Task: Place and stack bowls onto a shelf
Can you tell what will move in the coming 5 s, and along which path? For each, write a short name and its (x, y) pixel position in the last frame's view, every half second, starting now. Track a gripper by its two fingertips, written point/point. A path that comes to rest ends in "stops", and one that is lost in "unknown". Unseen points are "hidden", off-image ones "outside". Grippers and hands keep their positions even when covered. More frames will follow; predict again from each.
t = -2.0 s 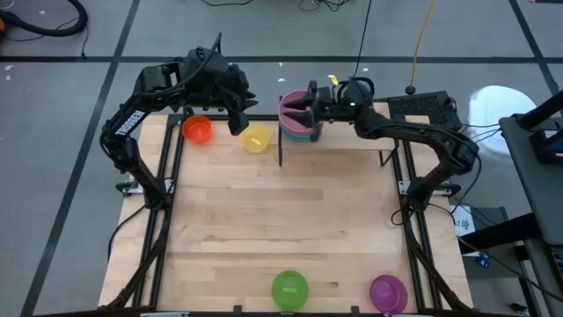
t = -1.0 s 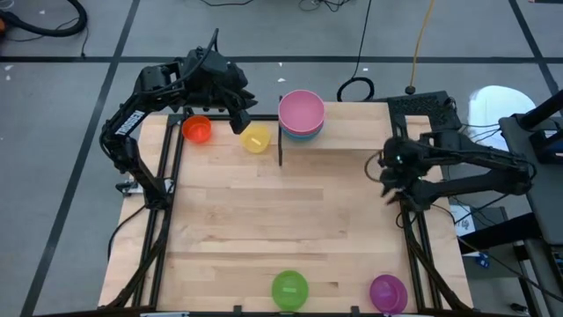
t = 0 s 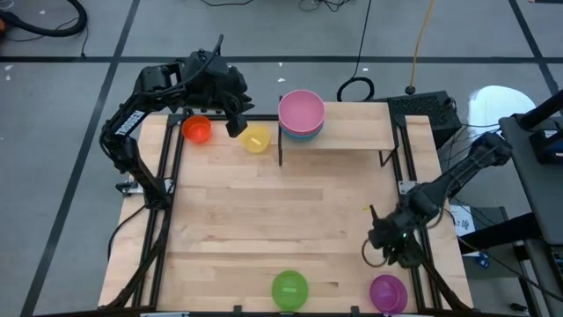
purple bowl: (388, 294) (388, 294) (381, 288) (373, 283) (367, 266) (364, 203) (360, 141) (363, 120) stops
robot's left gripper: (252, 101)/(254, 106) (251, 101)/(254, 106) (250, 103)/(252, 108) (249, 103)/(252, 109) (250, 103)/(252, 109) (250, 103)/(251, 109) (250, 103)/(252, 109) (251, 102)/(253, 107) (251, 102)/(253, 107) (250, 102)/(252, 108) (241, 117)/(244, 122)
robot's right gripper: (390, 266)/(386, 260) (386, 281)/(382, 274) (380, 285)/(377, 278) (378, 280)/(377, 279) (360, 256)/(360, 256) (345, 200)/(345, 200) (367, 124)/(367, 124) (375, 109)/(375, 109) (373, 113)/(373, 113) (373, 114)/(374, 113) (369, 109)/(373, 105)

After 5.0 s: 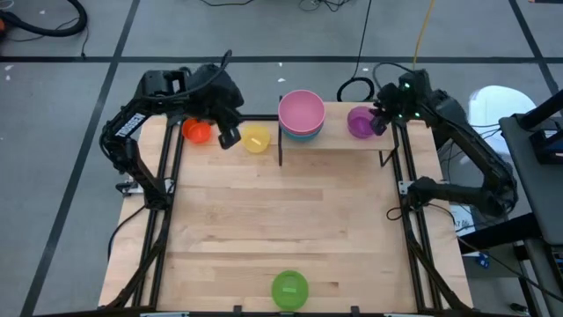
robot's left gripper: (241, 117)/(244, 122) (245, 168)/(247, 173) (250, 207)/(252, 212) (266, 255)/(268, 259) (263, 263)/(266, 267) (274, 272)/(276, 276) stops
robot's right gripper: (369, 109)/(373, 105) (368, 115)/(371, 109) (370, 120)/(373, 113) (372, 125)/(374, 117) (376, 127)/(378, 119) stops

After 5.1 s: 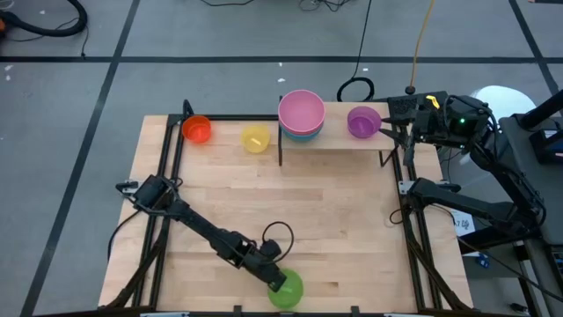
green bowl: (285, 289) (297, 272) (312, 227) (305, 163) (309, 123) (315, 108) (323, 98) (325, 92) (326, 91) (330, 100) (331, 100)
robot's left gripper: (277, 274)/(280, 277) (289, 266)/(289, 266) (304, 219)/(304, 219) (301, 151)/(301, 151) (303, 110)/(303, 110) (305, 88)/(305, 88) (314, 83)/(314, 83) (312, 77)/(312, 77) (313, 78)/(313, 78) (318, 88)/(318, 88) (318, 90)/(318, 90)
robot's right gripper: (378, 129)/(380, 121) (378, 129)/(380, 121) (379, 129)/(381, 120) (383, 118)/(386, 110) (394, 113)/(398, 105) (376, 109)/(380, 102) (353, 109)/(356, 102) (346, 107)/(349, 99) (342, 95)/(347, 88) (339, 90)/(344, 84) (341, 87)/(341, 87)

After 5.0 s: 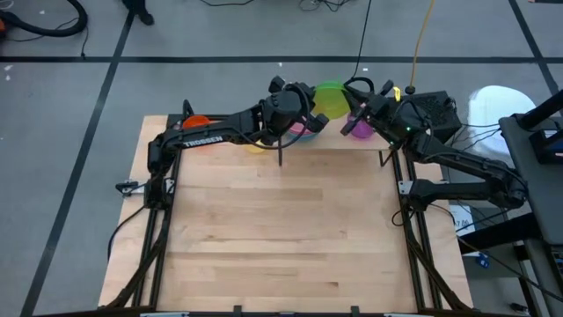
green bowl: (331, 100) (332, 107) (338, 104) (356, 110) (372, 110) (366, 113) (364, 112) (362, 114) (361, 119) stops
robot's left gripper: (318, 90)/(318, 90) (321, 90)/(327, 97) (321, 88)/(329, 98) (313, 82)/(321, 92) (311, 82)/(319, 92) (311, 83)/(319, 92) (311, 84)/(319, 94) (311, 84)/(319, 94) (311, 85)/(319, 94) (289, 85)/(298, 94) (240, 106)/(250, 108)
robot's right gripper: (341, 87)/(341, 87) (338, 91)/(338, 91) (346, 88)/(346, 88) (366, 92)/(366, 92) (387, 92)/(387, 92) (376, 94)/(376, 94) (372, 96)/(372, 96) (367, 102)/(367, 102) (366, 105)/(367, 103) (367, 98)/(371, 92) (381, 87)/(386, 80)

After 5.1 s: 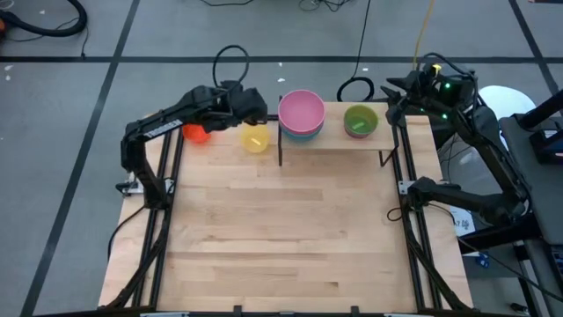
yellow bowl: (255, 138) (255, 138) (255, 138) (255, 138) (255, 138) (255, 138) (255, 138) (255, 138) (255, 138) (256, 137) (238, 108)
robot's left gripper: (239, 109)/(248, 109) (234, 114)/(243, 113) (235, 116)/(243, 116) (235, 121)/(243, 121) (235, 121)/(242, 121) (237, 123)/(243, 124) (242, 126)/(248, 127) (244, 126)/(249, 127) (239, 136)/(244, 138) (243, 135)/(243, 135) (223, 105)/(223, 105)

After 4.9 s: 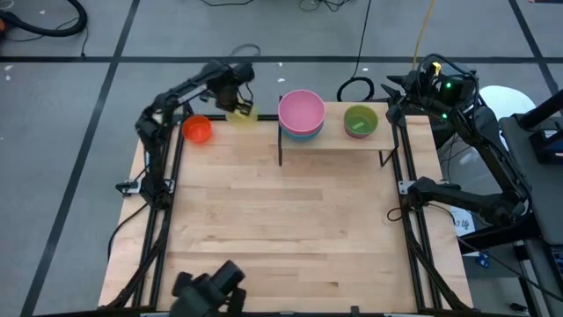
yellow bowl: (241, 113) (228, 88) (257, 92) (283, 84) (294, 79) (295, 78) (296, 80) (297, 81) stops
robot's left gripper: (228, 111)/(228, 111) (212, 85)/(212, 85) (240, 85)/(240, 85) (270, 75)/(270, 75) (279, 69)/(279, 69) (279, 69)/(279, 69) (279, 70)/(279, 70) (281, 71)/(281, 71) (279, 71)/(279, 71) (279, 71)/(279, 71) (283, 77)/(283, 77)
robot's right gripper: (382, 84)/(387, 78) (379, 84)/(385, 78) (356, 97)/(357, 90) (329, 103)/(330, 95) (308, 101)/(310, 93) (305, 102)/(308, 95) (312, 95)/(316, 88) (319, 87)/(324, 80) (314, 94)/(319, 87) (314, 93)/(319, 86) (315, 87)/(320, 81)

